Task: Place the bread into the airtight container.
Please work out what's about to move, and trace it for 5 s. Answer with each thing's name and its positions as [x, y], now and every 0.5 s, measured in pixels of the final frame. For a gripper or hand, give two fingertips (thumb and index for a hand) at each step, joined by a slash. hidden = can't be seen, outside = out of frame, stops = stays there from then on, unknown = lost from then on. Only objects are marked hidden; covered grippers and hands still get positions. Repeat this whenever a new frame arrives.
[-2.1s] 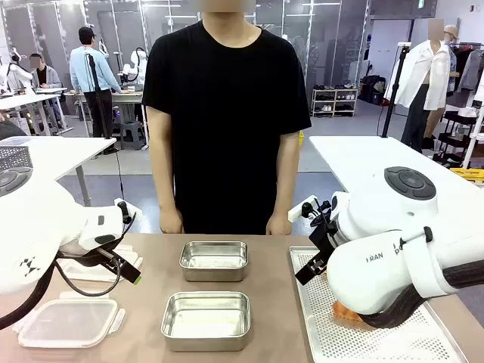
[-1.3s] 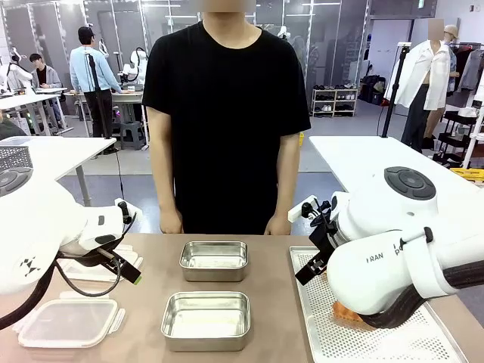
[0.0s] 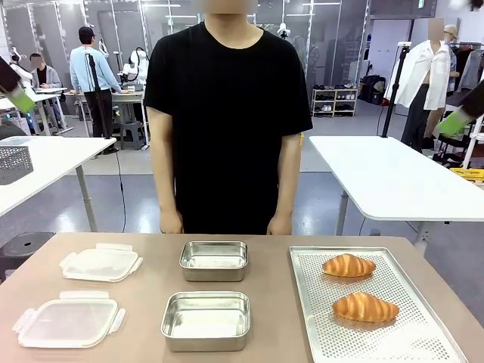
robot's left gripper: [33, 113]/[0, 102] outside outside stops
robot's right gripper: [474, 113]/[445, 129] outside outside outside [420, 192]/[440, 227] [387, 245]/[399, 278] [368, 267]/[375, 299] [364, 286]/[371, 317] [366, 288]/[371, 318] [364, 291]/[369, 319] [364, 300]/[368, 324]

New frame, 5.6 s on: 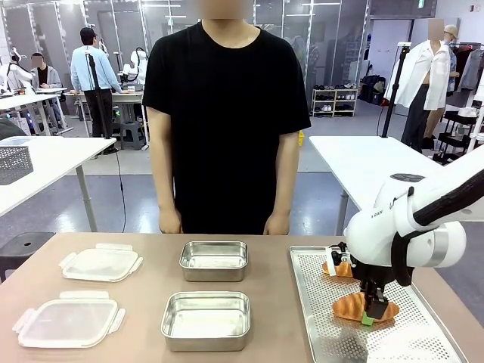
large croissant: [366, 308] [366, 270] [309, 256] [251, 266] [205, 286] [201, 306] [204, 304] [206, 320] stops
robot's right gripper: [363, 302]/[366, 322] [360, 266]/[364, 285] [310, 250]/[311, 272] [250, 259]/[248, 283] [212, 275]/[207, 299] [206, 298]/[200, 322] [211, 290]/[203, 321] [213, 285]/[204, 317] stops

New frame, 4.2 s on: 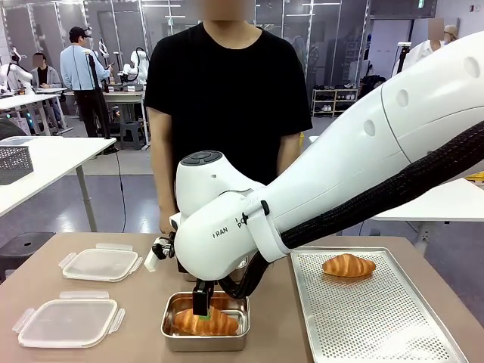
large clear plastic lid: [69, 321] [69, 321] [69, 321] [69, 321] [69, 321] [71, 321] [104, 293] [181, 225] [202, 284] [204, 302] [206, 314]
hand on the left: [181, 237]/[174, 244] [181, 237]/[174, 244] [181, 237]/[174, 243] [173, 237]/[166, 244] [133, 242]/[123, 251] [107, 264]/[96, 274] [117, 263]/[109, 274] [169, 208]/[166, 222] [164, 281]/[153, 296] [188, 281]/[183, 314] [200, 284]/[210, 328]
hand on the right: [266, 237]/[273, 245] [266, 237]/[273, 245] [266, 237]/[273, 245] [269, 237]/[275, 245] [277, 236]/[283, 244] [267, 233]/[272, 239] [241, 227]/[243, 234] [209, 218]/[206, 234] [241, 290]/[247, 295] [223, 283]/[221, 312] [216, 283]/[196, 326]
robot's right gripper: [213, 286]/[204, 318] [213, 286]/[204, 318] [222, 267]/[211, 298] [290, 224]/[274, 248] [371, 224]/[347, 238] [365, 231]/[342, 243] [367, 231]/[343, 243] [347, 209]/[332, 227] [361, 214]/[347, 230] outside outside

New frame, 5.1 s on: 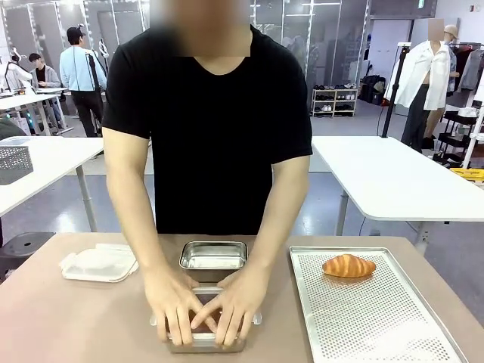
hand on the left: [198, 285]/[215, 330] [205, 281]/[215, 328] [206, 284]/[214, 328] [208, 283]/[216, 329] [206, 284]/[214, 333] [195, 288]/[195, 333] [167, 299]/[155, 328] [168, 312]/[155, 325] [164, 311]/[154, 325] [160, 316]/[149, 329] [170, 313]/[147, 332]
hand on the right: [218, 285]/[192, 327] [213, 280]/[195, 326] [218, 284]/[191, 328] [214, 284]/[190, 327] [215, 285]/[190, 331] [227, 289]/[210, 330] [257, 301]/[261, 318] [252, 306]/[250, 330] [251, 305]/[253, 329] [250, 308]/[258, 331] [250, 309]/[265, 324]

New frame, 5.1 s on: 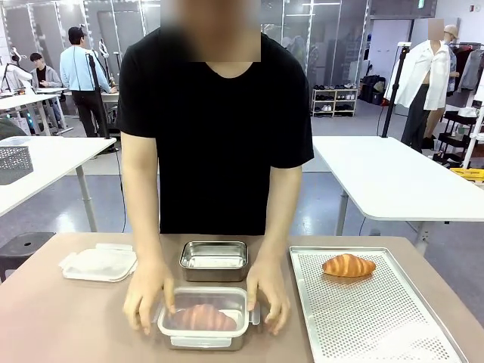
hand on the left: [172, 312]/[147, 333] [198, 289]/[200, 334] [204, 292]/[185, 336] [178, 313]/[165, 348] [182, 279]/[158, 301] [174, 241]/[161, 254] [181, 219]/[176, 227] [211, 222]/[209, 230] [203, 210]/[199, 216] [203, 217]/[200, 222] [181, 220]/[178, 225]
hand on the right: [250, 309]/[267, 322] [223, 290]/[203, 325] [211, 288]/[215, 332] [236, 315]/[246, 340] [251, 269]/[276, 297] [268, 237]/[277, 250] [280, 218]/[280, 224] [283, 222]/[285, 228] [299, 227]/[301, 234] [292, 221]/[294, 228] [259, 225]/[262, 232]
robot's right gripper: outside outside outside outside outside outside outside [450, 189]/[431, 216] [389, 204]/[387, 233] [365, 225]/[369, 253] [362, 226]/[366, 253]

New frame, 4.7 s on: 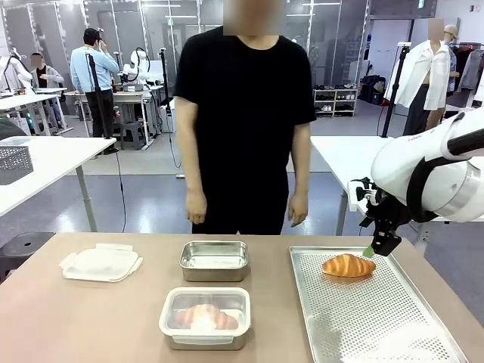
small croissant: [349, 266] [349, 266] [349, 266] [349, 266] [349, 266] [349, 266] [349, 267] [349, 267] [347, 246] [332, 230] [287, 225]
hand on the left: [203, 219]/[200, 224] [166, 221]/[163, 226] [166, 224]/[162, 229] [175, 225]/[170, 231] [196, 224]/[193, 230] [199, 224]/[197, 229] [187, 223]/[185, 229] [175, 222]/[172, 228] [179, 225]/[176, 231] [182, 227]/[179, 233] [185, 227]/[182, 233]
hand on the right: [290, 219]/[292, 226] [238, 229]/[243, 235] [237, 227]/[241, 234] [250, 225]/[253, 233] [268, 225]/[270, 232] [268, 226]/[270, 232] [257, 227]/[260, 234] [247, 229]/[251, 235] [252, 229]/[256, 235] [257, 229]/[261, 235] [260, 229]/[263, 235]
robot's right gripper: [363, 228]/[366, 255] [362, 226]/[366, 253] [351, 233]/[360, 256] [347, 240]/[356, 259] [346, 253]/[353, 272] [345, 256]/[351, 276] [345, 261]/[351, 279] [345, 263]/[350, 276] [344, 249]/[348, 261] [334, 226]/[336, 237] [281, 219]/[281, 231]

